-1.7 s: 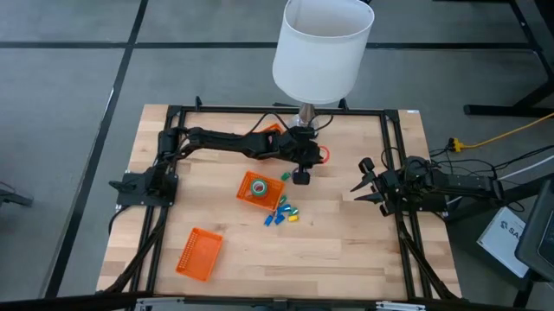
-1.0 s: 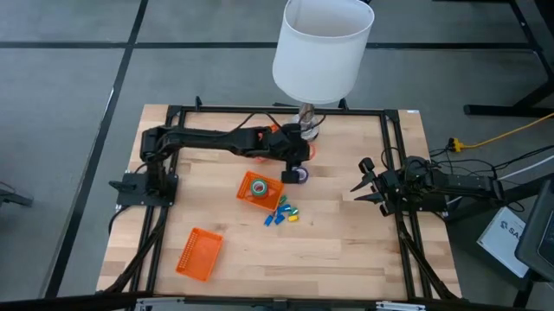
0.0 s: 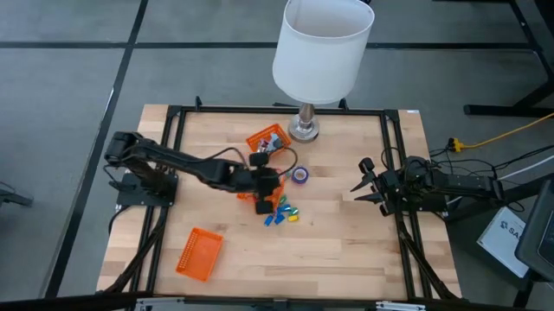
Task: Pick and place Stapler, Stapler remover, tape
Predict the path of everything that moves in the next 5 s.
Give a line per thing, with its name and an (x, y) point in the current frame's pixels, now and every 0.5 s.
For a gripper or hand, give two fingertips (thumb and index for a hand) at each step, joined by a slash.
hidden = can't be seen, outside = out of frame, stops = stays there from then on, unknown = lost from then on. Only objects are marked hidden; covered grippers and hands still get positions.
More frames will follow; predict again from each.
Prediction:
red tape roll: (274, 177) (261, 186) (257, 185) hidden hidden hidden (260, 185) stops
robot's left gripper: (280, 182)/(280, 184) (264, 196)/(264, 198) (262, 197)/(263, 199) (264, 189)/(264, 191) (264, 190)/(265, 193) (262, 186)/(264, 192) (271, 179)/(272, 188) (285, 172)/(286, 181) (287, 168)/(287, 176) (301, 173)/(301, 181) (318, 170)/(317, 178)

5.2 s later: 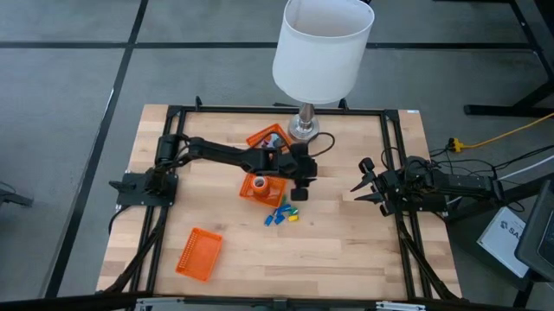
robot's left gripper: (316, 171)/(316, 179) (308, 174)/(308, 182) (303, 178)/(303, 186) (301, 175)/(302, 181) (310, 177)/(310, 179) (309, 184)/(309, 185) (308, 182)/(308, 184) (300, 178)/(300, 180) (283, 174)/(283, 176) (266, 181)/(267, 183) (264, 185)/(264, 187)

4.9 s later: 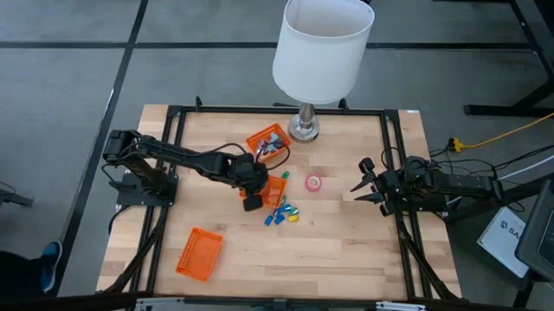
human hand: outside outside outside (210, 76)/(201, 83) (331, 53)/(325, 59) outside outside outside outside outside outside
robot's left gripper: (262, 185)/(262, 187) (264, 185)/(264, 188) (263, 182)/(264, 187) (269, 178)/(270, 185) (292, 164)/(292, 171) (308, 176)/(307, 183) (317, 183)/(314, 188) (314, 186)/(311, 191) (312, 187)/(311, 189) (312, 183)/(311, 185) (302, 175)/(302, 177)

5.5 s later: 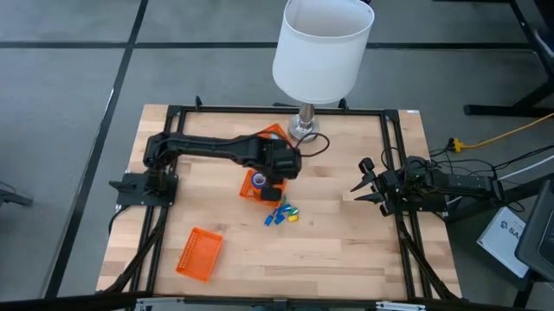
robot's left gripper: (282, 175)/(282, 177) (271, 187)/(271, 189) (261, 182)/(261, 184) (263, 180)/(263, 183) (263, 181)/(264, 184) (262, 179)/(262, 183) (262, 178)/(263, 182) (263, 181)/(263, 185) (262, 180)/(263, 186) (266, 172)/(267, 180) (293, 184)/(292, 193)

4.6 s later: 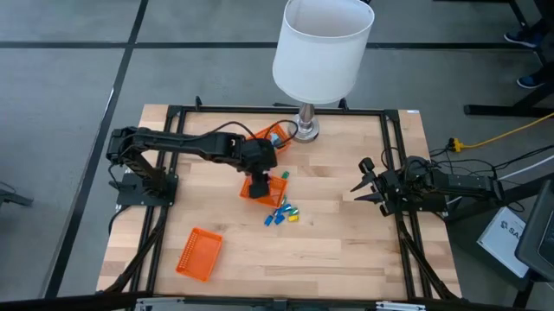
red tape roll: hidden hidden hidden (255, 184) (239, 179) (235, 178) hidden hidden hidden hidden (201, 162)
blue tape roll: hidden hidden hidden (254, 180) (239, 177) (234, 175) hidden hidden hidden hidden (199, 158)
pink tape roll: hidden hidden hidden (253, 177) (238, 174) (233, 172) hidden hidden hidden hidden (198, 155)
orange basket with tape: (263, 189) (263, 189) (260, 188) (257, 187) (241, 183) (234, 180) (220, 175) (211, 171) (204, 167) stops
robot's left gripper: (269, 171)/(270, 179) (294, 188)/(293, 197) (294, 197)/(293, 201) (284, 196)/(284, 196) (264, 191)/(264, 191) (260, 190)/(260, 190) (243, 182)/(243, 182) (236, 169)/(236, 169) (246, 199)/(246, 199) (212, 249)/(212, 249) (196, 249)/(196, 250)

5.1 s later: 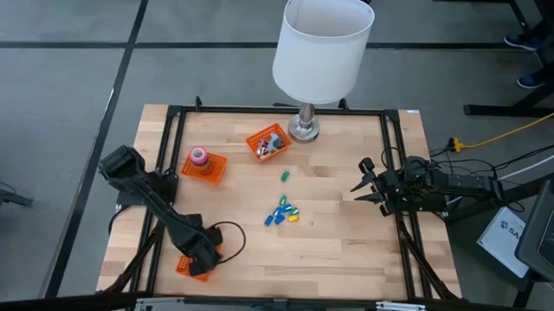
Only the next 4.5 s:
empty orange basket: (199, 254) (213, 240) (227, 223) (235, 209) (243, 196) (246, 190) stops
robot's left gripper: (199, 249)/(199, 249) (216, 236)/(216, 236) (232, 207)/(232, 207) (245, 188)/(245, 188) (253, 173)/(254, 175) (285, 163)/(289, 169) (295, 165)/(301, 173) (288, 168)/(295, 175) (281, 169)/(288, 175) (281, 170)/(288, 176)

